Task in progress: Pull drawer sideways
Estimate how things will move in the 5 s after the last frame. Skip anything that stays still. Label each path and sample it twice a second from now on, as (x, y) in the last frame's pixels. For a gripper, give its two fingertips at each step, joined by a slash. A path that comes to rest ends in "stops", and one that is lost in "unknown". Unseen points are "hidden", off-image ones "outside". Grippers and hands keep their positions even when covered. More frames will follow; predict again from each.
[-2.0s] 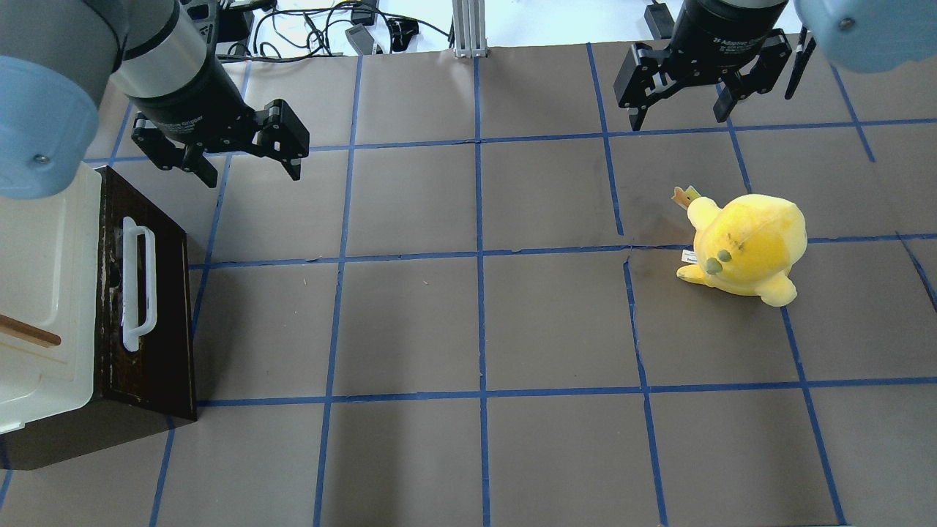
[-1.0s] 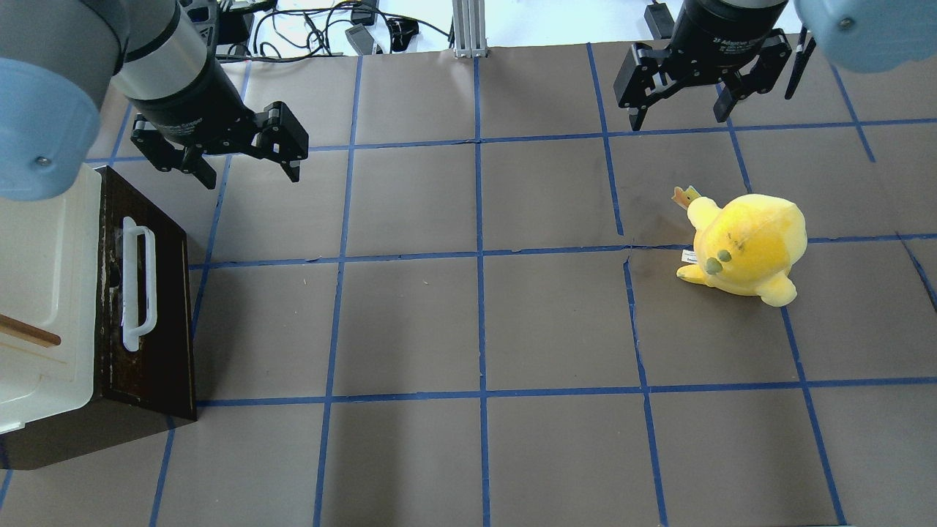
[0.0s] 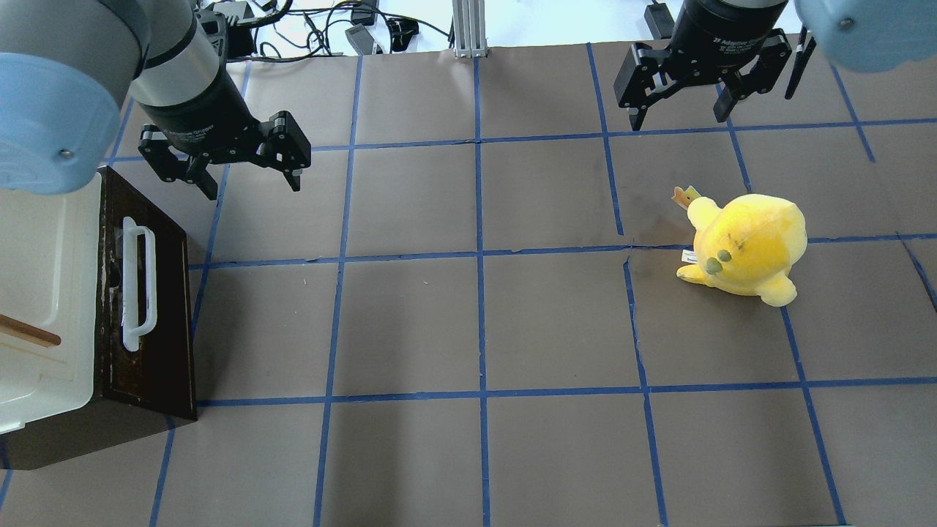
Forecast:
robot's left gripper: (221, 195)/(296, 186) (228, 223)/(302, 222) (212, 245)/(278, 255) (195, 253)/(251, 273) (179, 246)/(229, 274) (167, 243)/(214, 275) (149, 250)/(196, 281) (131, 254)/(178, 284) (129, 262)/(167, 285) (132, 270)/(153, 284) (134, 273)/(147, 282)

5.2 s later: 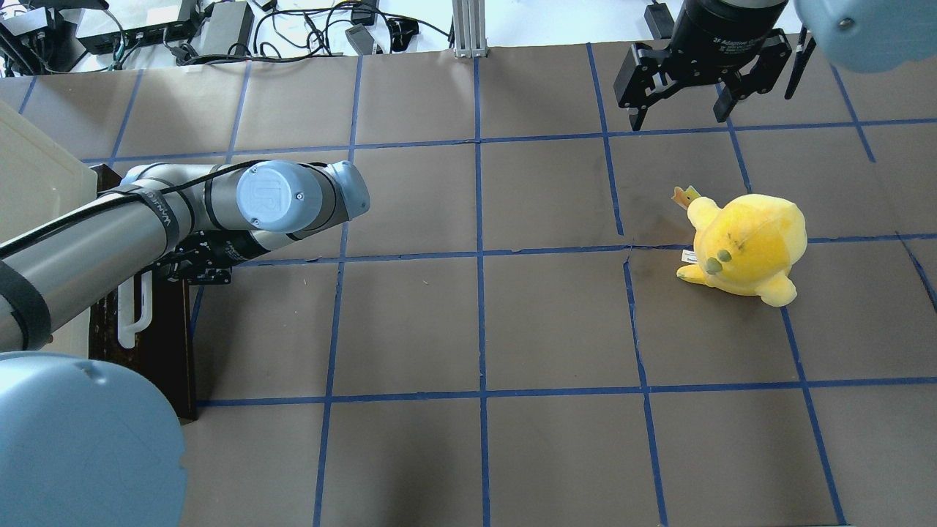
dark wooden drawer with white handle: (80, 302) (86, 301) (92, 300) (97, 300) (100, 300) (106, 299) (111, 298) (115, 297) (119, 296) (125, 294) (131, 293)
robot's left gripper: (134, 272)/(146, 280) (137, 272)/(149, 279) (145, 271)/(156, 279) (154, 271)/(165, 278) (157, 270)/(167, 277) (165, 269)/(175, 276) (169, 267)/(179, 274) (175, 266)/(185, 273) (179, 267)/(189, 274) (186, 265)/(195, 272) (192, 264)/(202, 271)

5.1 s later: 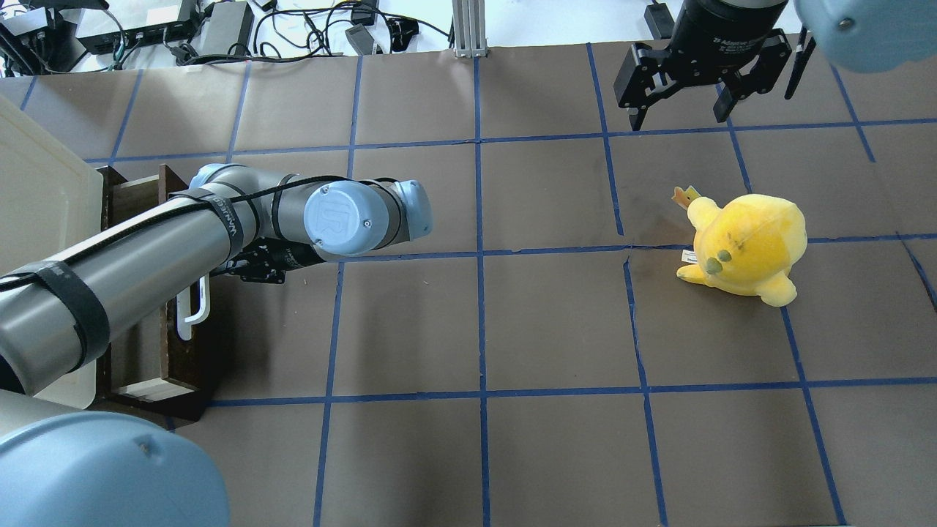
dark wooden drawer with white handle: (132, 293) (134, 291) (136, 288) (138, 288) (139, 288) (143, 287) (149, 286) (155, 285) (160, 284) stops
robot's left gripper: (193, 264)/(203, 271) (195, 264)/(204, 271) (196, 257)/(206, 264) (197, 256)/(206, 263) (199, 256)/(209, 263) (205, 255)/(214, 262) (211, 254)/(221, 261) (219, 251)/(229, 258) (224, 249)/(232, 257) stops

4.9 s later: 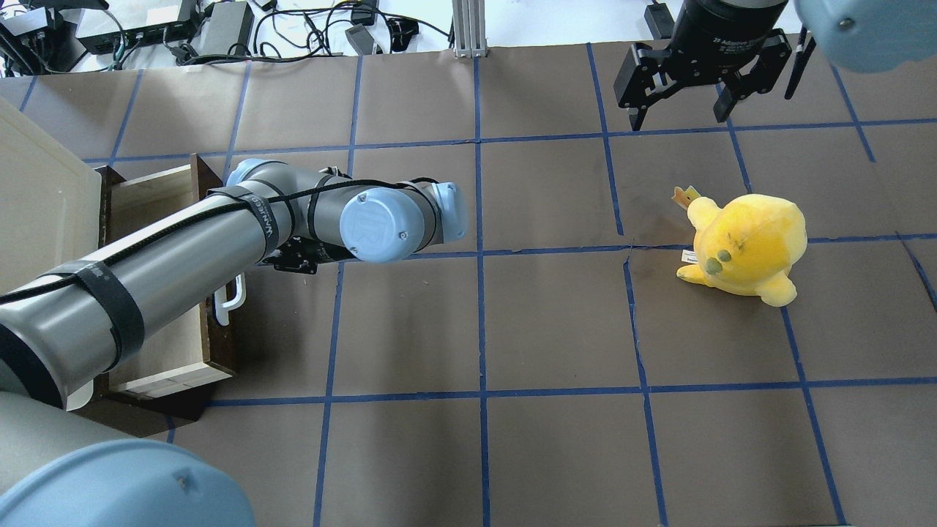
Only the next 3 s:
robot's left gripper: (227, 249)/(237, 256) (222, 239)/(254, 263) (249, 226)/(305, 248) (241, 202)/(312, 216) (215, 213)/(296, 220) (200, 195)/(280, 186) (209, 169)/(286, 158)

